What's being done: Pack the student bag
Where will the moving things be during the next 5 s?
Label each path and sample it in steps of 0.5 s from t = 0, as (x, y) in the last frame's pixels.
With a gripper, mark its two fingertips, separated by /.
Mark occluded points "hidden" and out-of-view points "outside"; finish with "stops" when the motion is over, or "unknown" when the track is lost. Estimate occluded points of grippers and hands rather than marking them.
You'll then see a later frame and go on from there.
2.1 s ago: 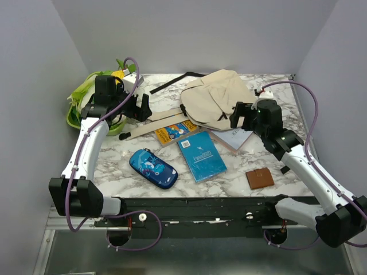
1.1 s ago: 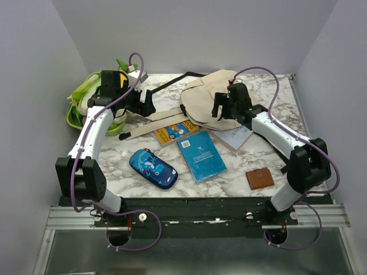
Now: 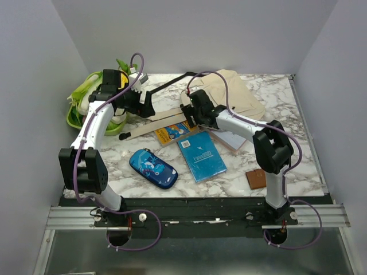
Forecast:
beige backpack: (222, 100) (218, 100) (199, 100) (185, 103) (191, 121) (197, 118) (196, 119) (196, 120) (196, 120) (190, 123) (188, 131)
robot's left gripper: (140, 106)/(154, 113) (139, 106)/(152, 112) (136, 110)/(149, 116) (135, 110)/(148, 116) (135, 105)/(148, 111) (149, 117)/(160, 124) (154, 126)/(164, 134) (158, 126)/(159, 128) (155, 121)/(163, 129) (164, 132)/(168, 145) (173, 142)/(173, 146)
robot's right gripper: (191, 122)/(205, 115) (196, 116)/(198, 115) (201, 88)/(201, 88) (185, 108)/(185, 108) (185, 160)/(191, 152) (199, 133)/(213, 128) (199, 152)/(211, 144) (211, 118)/(228, 118) (224, 109)/(239, 113) (224, 112)/(226, 112) (223, 105)/(223, 105)

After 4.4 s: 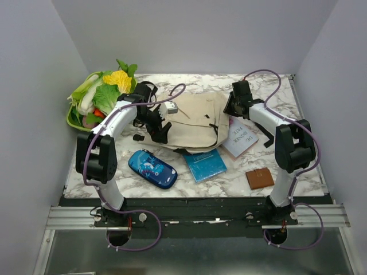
beige backpack: (190, 121) (188, 130) (186, 137) stops
robot's left gripper: (163, 129)/(167, 142) (173, 141)/(173, 145) (175, 136)/(175, 142) (190, 121)/(193, 132) (200, 121)/(204, 133) (201, 126)/(205, 136) (202, 134)/(204, 138) (205, 138)/(205, 138) (205, 130)/(207, 135) (200, 131)/(209, 137) (200, 132)/(208, 135)
robot's right gripper: (224, 112)/(227, 113) (223, 105)/(223, 105) (222, 129)/(223, 129) (222, 129)/(231, 131) (219, 134)/(226, 136) (217, 139)/(223, 140) stops

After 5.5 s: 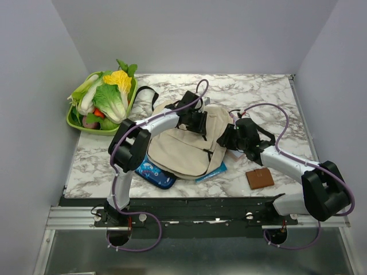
robot's left gripper: (202, 133)/(206, 134) (205, 138)/(210, 139) (207, 139)/(207, 139) (208, 124)/(208, 124) (201, 132)/(210, 135) (205, 136)/(213, 138) (207, 135)/(211, 136) (210, 134)/(210, 134) stops

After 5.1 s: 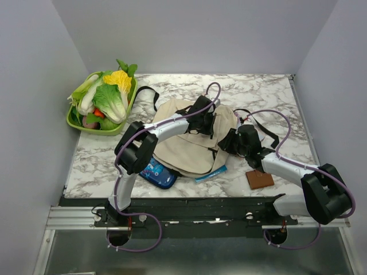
beige backpack: (192, 137) (191, 137) (191, 137) (192, 137) (192, 137) (192, 137) (190, 137) (186, 137) (184, 137) stops
robot's left gripper: (213, 133)/(213, 133) (211, 124)/(211, 124) (206, 129)/(208, 130) (210, 135)/(216, 137) (213, 136)/(213, 136) (212, 135)/(212, 135) (211, 133)/(211, 133) (210, 134)/(210, 134) (207, 131)/(207, 131) stops
robot's right gripper: (218, 143)/(222, 144) (216, 137)/(221, 138) (215, 136)/(221, 137) (220, 141)/(226, 143) (221, 143)/(225, 144) (220, 144)/(224, 145) (213, 140)/(219, 142) (212, 139)/(213, 139) (217, 134)/(224, 135) (219, 139)/(228, 141) (218, 137)/(218, 137)

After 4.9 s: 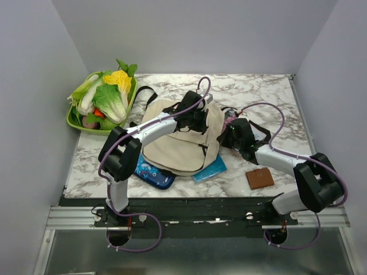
robot's left gripper: (206, 129)/(206, 129) (194, 125)/(194, 125) (179, 122)/(179, 122) (191, 125)/(191, 125) (190, 125)/(190, 125) (189, 125)/(189, 125) (189, 125)/(189, 125) (186, 124)/(186, 124) (187, 125)/(187, 125) stops
robot's right gripper: (217, 138)/(217, 138) (226, 135)/(226, 135) (222, 131)/(223, 131) (214, 123)/(220, 122) (189, 130)/(193, 126) (190, 137)/(194, 133) (194, 136)/(194, 136) (197, 138)/(199, 136) (188, 136)/(196, 125) (192, 135)/(192, 134) (194, 136)/(194, 136)

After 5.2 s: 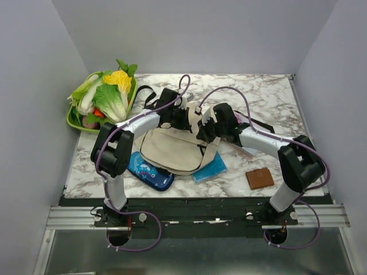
robot's left gripper: (189, 128)/(189, 128) (172, 125)/(172, 125) (151, 118)/(151, 118) (171, 114)/(174, 116) (182, 123)/(184, 125) (177, 133)/(179, 135) (177, 127)/(185, 137) (180, 126)/(187, 141) (180, 120)/(181, 136) (180, 131)/(180, 132) (177, 124)/(177, 124)
robot's right gripper: (196, 138)/(196, 138) (199, 141)/(199, 141) (200, 139)/(200, 139) (192, 137)/(192, 137) (190, 148)/(192, 146) (189, 137)/(192, 135) (189, 146)/(191, 145) (191, 148)/(191, 148) stops

